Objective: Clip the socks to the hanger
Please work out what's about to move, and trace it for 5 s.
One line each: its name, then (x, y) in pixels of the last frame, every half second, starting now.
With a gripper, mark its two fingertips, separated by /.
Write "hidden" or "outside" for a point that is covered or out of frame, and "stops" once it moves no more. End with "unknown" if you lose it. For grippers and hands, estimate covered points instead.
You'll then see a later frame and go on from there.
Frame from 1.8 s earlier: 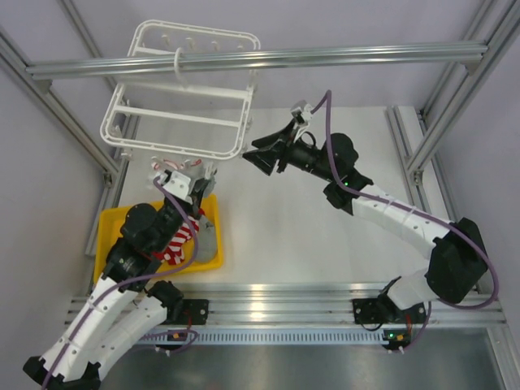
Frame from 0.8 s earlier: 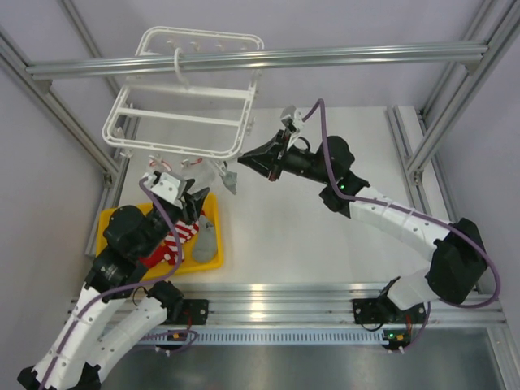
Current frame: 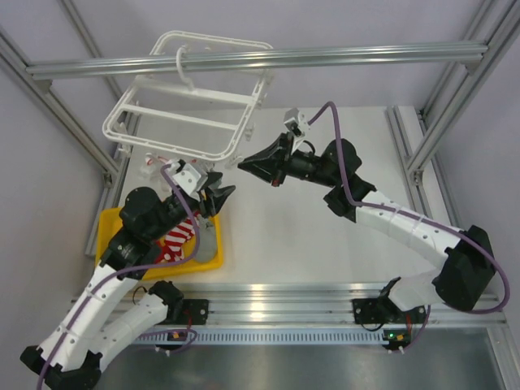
white clip hanger: (188, 96) (193, 95) (197, 96) (204, 94) (211, 94) (219, 94) (225, 94) (232, 94) (232, 91) (228, 89) (230, 85)
grey sock: (215, 184) (218, 179) (220, 184) (226, 191) hidden hidden hidden (213, 188) (218, 188) stops
white sock with red trim: (153, 168) (155, 165) (159, 165) (166, 167) (169, 163) (172, 158) (174, 157) (176, 155) stops
white sock with red trim: (182, 172) hidden hidden hidden hidden (196, 170) stops
robot's left gripper: (223, 174)/(234, 185) (225, 162)/(237, 174) (231, 159)/(236, 164) (234, 165)/(234, 165) (231, 174)/(231, 174) (235, 179)/(235, 179) (238, 182)/(238, 182) (234, 175)/(240, 183) (233, 173)/(244, 187) (223, 185)/(232, 198) (211, 221)/(216, 231)
robot's right gripper: (237, 165)/(238, 164) (238, 168)/(238, 168) (238, 170)/(238, 170) (246, 179)/(249, 171) (248, 173)/(257, 160) (246, 187)/(248, 158) (243, 179)/(243, 158) (245, 166)/(245, 165) (246, 165)/(247, 164) (248, 165)/(249, 164) (252, 160)/(253, 160)

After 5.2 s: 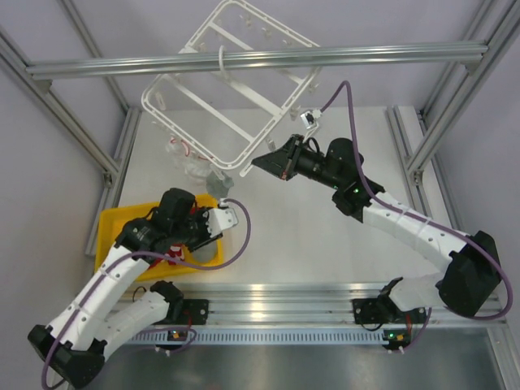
white clip hanger: (231, 84) (228, 84) (224, 84) (221, 83) (219, 83) (216, 85) (216, 86) (217, 87) stops
grey sock: (206, 240) (206, 240) (206, 240) (206, 241) (207, 237) (225, 232) (247, 215) (255, 202) (254, 200) (251, 194) (249, 192)
white sock with red trim: (178, 151) (177, 153) (176, 155) (175, 156) (173, 158) (171, 159) hidden hidden hidden hidden (177, 159)
robot's left gripper: (208, 230)/(211, 239) (192, 218)/(195, 226) (202, 216)/(204, 228) (205, 218)/(204, 233) (202, 228)/(202, 228) (213, 218)/(213, 218) (240, 195)/(240, 195) (240, 189)/(240, 189) (238, 186)/(238, 186) (236, 182)/(236, 182) (235, 178)/(235, 178)

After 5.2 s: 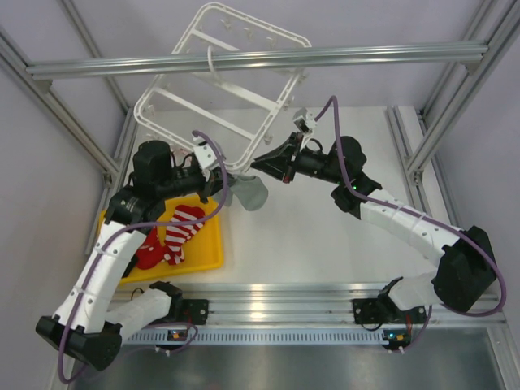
white clip hanger: (223, 86) (224, 87) (222, 87) (232, 87) (229, 88) (227, 89) (234, 91) (232, 90) (237, 89) (239, 90) (233, 90)
grey sock: (223, 193) (222, 189) (221, 190) (223, 189) (222, 190) (223, 189) (220, 189) (209, 184) hidden (196, 179) (189, 180)
grey sock: (249, 192) (248, 194) (251, 193) (249, 189) (247, 188) (245, 184) (248, 185) (235, 183) (236, 182) (228, 181) (227, 180)
white sock with red trim: (177, 159) (179, 158) (178, 158) (180, 154) (177, 154) (176, 153) (176, 152) (169, 149) (167, 139) (171, 140) (165, 136)
robot's left gripper: (235, 178)/(235, 178) (236, 180)/(236, 180) (237, 180)/(237, 180) (234, 176)/(234, 176) (234, 174)/(234, 174) (235, 170)/(235, 170) (231, 172)/(231, 172) (216, 171)/(216, 171) (188, 176)/(213, 177) (174, 198)/(203, 203) (149, 200)/(182, 207)
robot's right gripper: (252, 163)/(252, 162) (252, 162)/(253, 162) (253, 164)/(254, 163) (254, 167)/(254, 166) (254, 167)/(254, 166) (253, 178)/(255, 169) (258, 190)/(262, 172) (270, 191)/(276, 172) (291, 182)/(307, 167) (329, 179)/(356, 169) (337, 192)/(363, 180)

